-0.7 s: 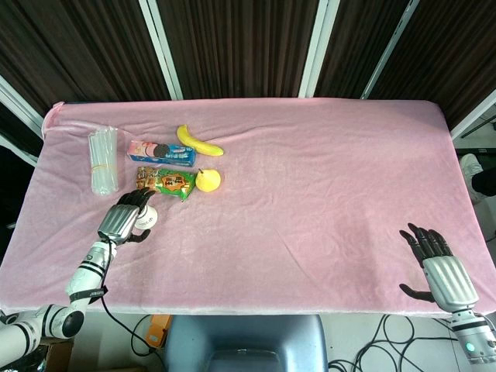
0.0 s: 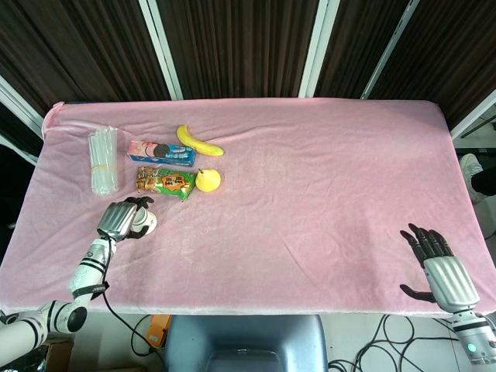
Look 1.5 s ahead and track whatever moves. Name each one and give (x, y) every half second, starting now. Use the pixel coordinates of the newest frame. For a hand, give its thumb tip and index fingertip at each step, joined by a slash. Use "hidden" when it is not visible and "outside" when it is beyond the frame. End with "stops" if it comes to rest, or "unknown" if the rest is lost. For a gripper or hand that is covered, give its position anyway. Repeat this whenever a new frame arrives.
white paper cup: (143, 220) (134, 222) (104, 233) (101, 236)
left robot hand: (147, 227)/(153, 202) (139, 228)/(141, 212) (109, 238)/(111, 221) (106, 242)/(105, 208)
right robot hand: (401, 286)/(401, 231) (399, 286)/(399, 232) (392, 288)/(390, 234) (391, 288)/(389, 235)

